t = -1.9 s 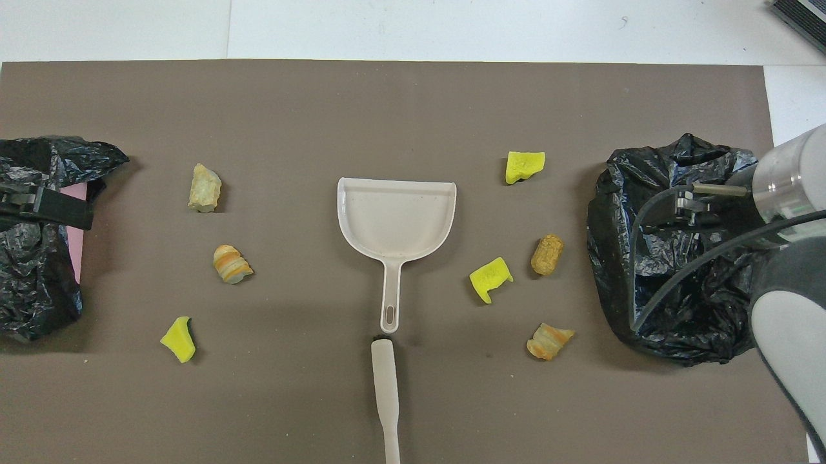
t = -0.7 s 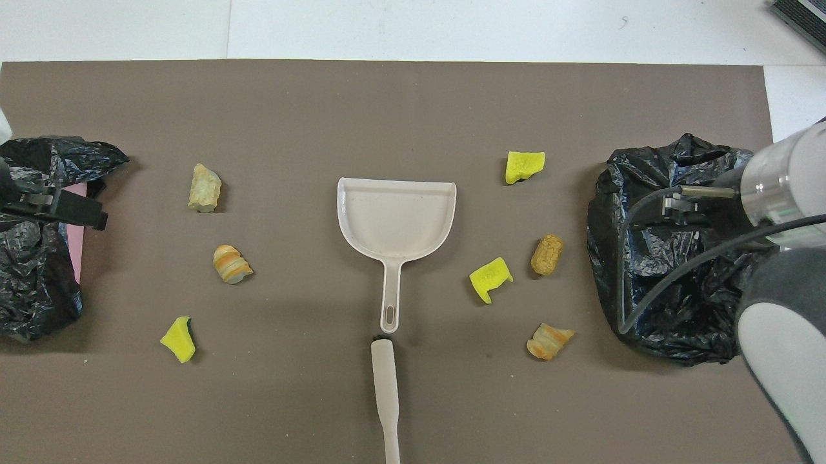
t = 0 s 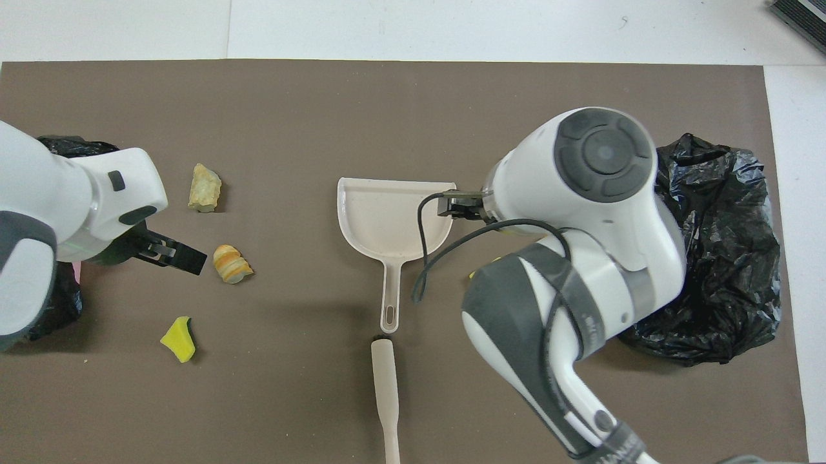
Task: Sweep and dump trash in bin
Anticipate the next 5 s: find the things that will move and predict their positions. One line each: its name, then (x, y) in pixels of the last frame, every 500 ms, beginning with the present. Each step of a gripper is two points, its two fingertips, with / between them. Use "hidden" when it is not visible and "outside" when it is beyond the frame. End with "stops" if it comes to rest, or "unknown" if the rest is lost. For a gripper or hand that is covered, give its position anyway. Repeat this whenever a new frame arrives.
beige dustpan: (396, 232) (396, 232) (396, 232) (396, 232) (399, 231) (399, 218) (408, 206) (400, 229) (404, 229) (394, 232) (383, 243)
beige hand brush: (387, 410) (387, 410) (387, 410) (387, 410) (387, 410) (387, 410) (387, 410) (387, 410) (387, 410) (383, 405) (335, 395)
robot's left gripper: (194, 263)/(135, 245) (253, 302)/(205, 281) (278, 341)/(234, 321) (287, 370)/(244, 347) (318, 398)/(279, 368) (356, 425)/(313, 399) (399, 451)/(349, 439) (413, 463)/(363, 457) (405, 459)/(376, 454) (395, 445)/(381, 445) (360, 422)/(347, 430)
robot's right gripper: (512, 216)/(454, 212) (430, 249)/(378, 246) (409, 266)/(363, 264) (410, 277)/(370, 274) (401, 278)/(385, 276) (406, 264)/(390, 263) (436, 253)/(420, 259) (451, 263)/(438, 275) (461, 246)/(453, 261) (453, 237)/(448, 253) (440, 245)/(436, 261)

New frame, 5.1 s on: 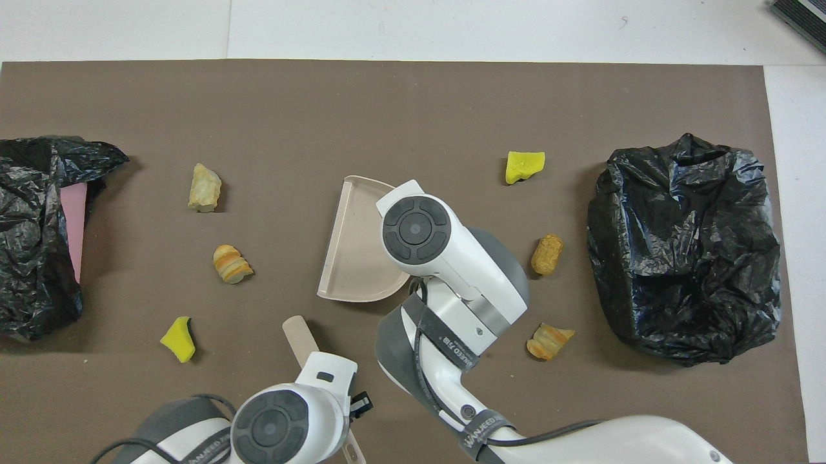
beige dustpan: (381, 245) (379, 250) (376, 256) (370, 261) stops
beige hand brush: (325, 393) (248, 370) (174, 376) (196, 358) (229, 322) (261, 300) (290, 286) (259, 247) (187, 202) (142, 172) (206, 221)
pale bread chunk: (205, 188) (205, 188) (205, 188) (205, 188) (205, 188) (205, 188) (205, 188) (205, 188) (205, 188) (205, 188) (239, 217)
yellow sponge scrap: (178, 339) (178, 339) (178, 339) (200, 319) (235, 286) (281, 272) (327, 268) (338, 267) stops
robot's left gripper: (348, 416)/(335, 424) (275, 391)/(262, 401) (205, 394)/(192, 406) (203, 394)/(190, 405) (253, 340)/(241, 348) (280, 310)/(266, 314) (291, 316)/(279, 311) (242, 282)/(229, 277) (152, 229)/(138, 224) (130, 206)/(116, 202) (196, 251)/(184, 245)
robot's right gripper: (438, 245)/(434, 261) (434, 241)/(432, 258) (429, 248)/(427, 265) (418, 256)/(416, 272) stops

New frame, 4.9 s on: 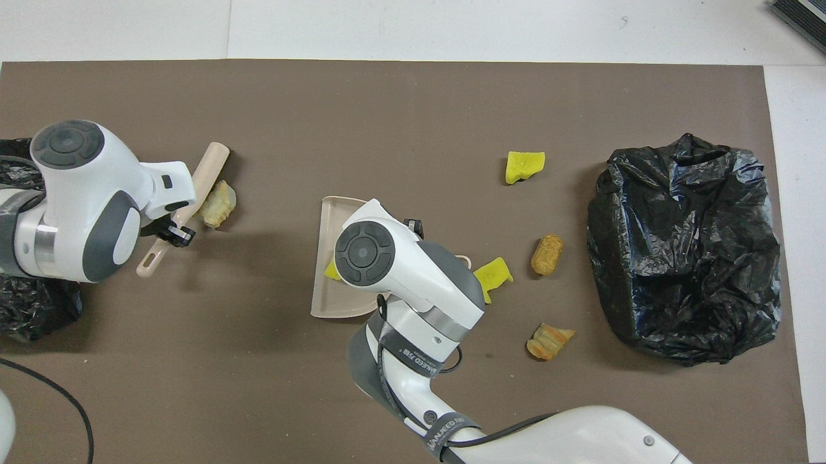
beige dustpan: (369, 260) (369, 260) (369, 260) (372, 249) (409, 223) (517, 211) (614, 224) (682, 240) (715, 247) (715, 253) (709, 257)
beige hand brush: (185, 208) (272, 262) (320, 293) (273, 266) (270, 289) (317, 352) (331, 382) (336, 389) stops
pale bread chunk: (218, 204) (303, 257) (354, 294) (360, 279) (398, 255) (504, 243) (593, 253) (580, 228) (554, 190) (547, 178) (546, 178)
orange striped pastry: hidden hidden hidden hidden (417, 205) (527, 192) (623, 211) (696, 232) (735, 243) (734, 244) (687, 212)
yellow sponge scrap: (341, 267) (341, 267) hidden hidden (429, 242) (535, 233) (626, 251) (690, 268) (725, 276) (723, 275) (695, 251)
yellow sponge scrap: (524, 166) (524, 166) (524, 166) (524, 166) (524, 166) hidden (524, 166) (524, 166) (518, 156) stops
brown nugget: (547, 254) (547, 254) (547, 254) (547, 254) hidden (547, 254) (547, 254) (547, 254) (523, 252) (512, 251) (512, 251)
robot's left gripper: (174, 238)/(161, 232) (261, 292)/(250, 286) (318, 323)/(306, 318) (269, 302)/(256, 300) (268, 327)/(253, 326) (323, 385)/(308, 385) (339, 423)/(324, 424) (355, 418)/(324, 421) (346, 352)/(296, 364) (302, 282)/(253, 297) (240, 230)/(189, 245)
robot's right gripper: (418, 252)/(417, 268) (419, 252)/(417, 268) (419, 252)/(417, 268) (422, 241)/(420, 257) (468, 215)/(467, 232) (586, 210)/(582, 229) (700, 237)/(692, 255) (764, 269)/(755, 286) (809, 284)/(798, 299) (809, 290)/(798, 304) (817, 276)/(804, 291)

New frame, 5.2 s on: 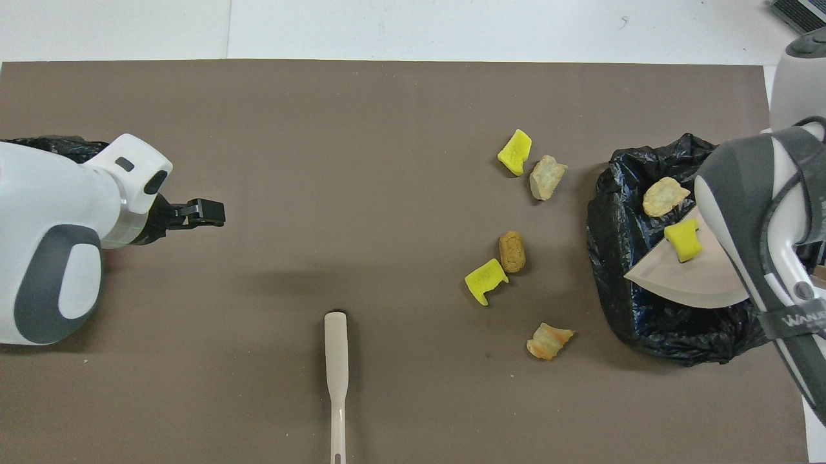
beige dustpan: (707, 258) (716, 260) (733, 266) (728, 254) (666, 212) (549, 167) (446, 163) (370, 184) (338, 202) (334, 215) (334, 215)
yellow sponge scrap: (683, 240) (679, 242) (668, 250) (676, 286) hidden (679, 295) stops
robot's left gripper: (217, 218)/(163, 229) (137, 203)/(75, 202) (99, 213)/(27, 210) (94, 215)/(21, 210) (97, 202)/(25, 197) (103, 193)/(32, 185) (104, 192)/(34, 183) (105, 193)/(36, 184) (107, 194)/(38, 185) (117, 197)/(49, 187) (146, 199)/(83, 188)
robot's right gripper: (814, 273)/(801, 288) outside/(812, 297) outside outside (749, 247)/(729, 261) (605, 211)/(584, 218) (461, 216)/(442, 217) (370, 234)/(353, 234) (343, 250)/(327, 250) (344, 259)/(322, 259) (348, 254)/(304, 253)

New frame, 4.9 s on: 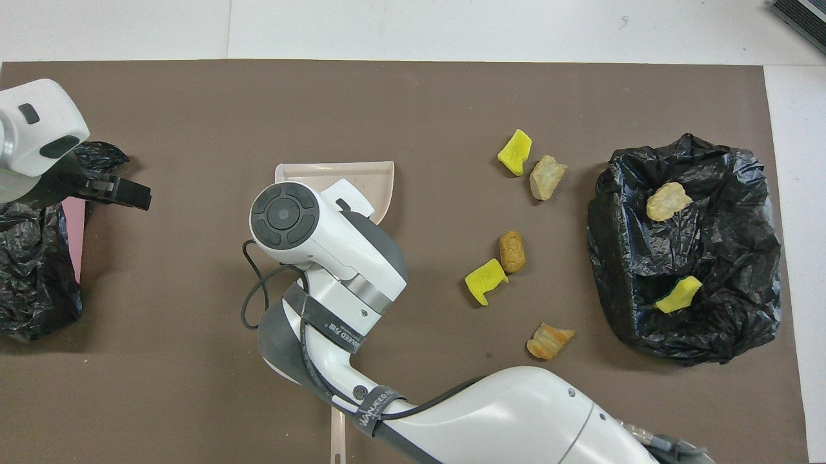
beige dustpan: (334, 215) (334, 215) (334, 215) (334, 215) (334, 215) (334, 213) (324, 177) (273, 156) (249, 193) (278, 232) (318, 252)
beige hand brush: (337, 389) hidden (337, 389) (337, 389) (337, 389) (346, 390) (402, 389) (495, 386) (548, 403) (564, 411) (538, 353)
golden croissant piece: (550, 340) (550, 340) (550, 340) (550, 340) (550, 340) (550, 340) (550, 340) (550, 340) (550, 340) (550, 340) (521, 314)
robot's left gripper: (142, 200)/(78, 190) (195, 206)/(138, 192) (279, 217)/(229, 203) (346, 253)/(297, 245) (349, 269)/(302, 265) (344, 273)/(325, 273) (312, 241)/(296, 239) (228, 221)/(214, 211) (180, 244)/(171, 231) (203, 271)/(197, 256) (244, 279)/(241, 263)
robot's right gripper: (349, 252)/(309, 251) (348, 343)/(295, 345) (365, 411)/(315, 415) (361, 430)/(315, 435) (348, 433)/(327, 435) (353, 436)/(339, 437) (404, 440)/(390, 438) (482, 434)/(468, 428) (533, 447)/(520, 439) (551, 452)/(538, 443) (529, 395)/(516, 389)

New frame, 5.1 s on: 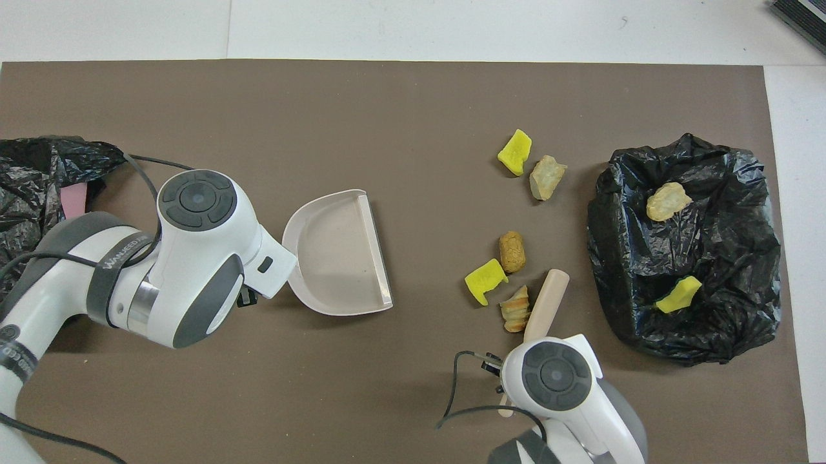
beige dustpan: (325, 255) (328, 263) (335, 269) (342, 280) (343, 279) stops
beige hand brush: (533, 342) (532, 286) (517, 292) (486, 307) (445, 320) (390, 341) (420, 308) (492, 246) (551, 191) hidden hidden
pale bread chunk: (546, 178) (546, 178) (546, 178) (546, 178) (546, 178) (546, 178) (546, 178) hidden hidden (543, 182) (528, 189)
notched yellow sponge scrap: (485, 280) (471, 277) (464, 277) (446, 275) (416, 265) (364, 250) (351, 246) (351, 245) stops
brown nugget: (512, 251) (509, 249) (502, 250) (484, 251) (459, 249) (433, 244) stops
golden croissant piece: (515, 309) (502, 287) (490, 289) (463, 294) (427, 296) (375, 296) (365, 295) (365, 294) stops
robot's left gripper: (248, 280)/(246, 264) (253, 289)/(249, 273) (261, 300)/(257, 284) (270, 309)/(266, 292) stops
robot's right gripper: (523, 381)/(510, 375) (526, 325)/(513, 321) (512, 335)/(499, 331) (483, 344)/(470, 339) (430, 358)/(418, 352) (372, 383)/(358, 379) (414, 356)/(399, 353) (516, 266)/(501, 266) (577, 225)/(563, 227) (598, 213)/(584, 216) (567, 223)/(554, 227)

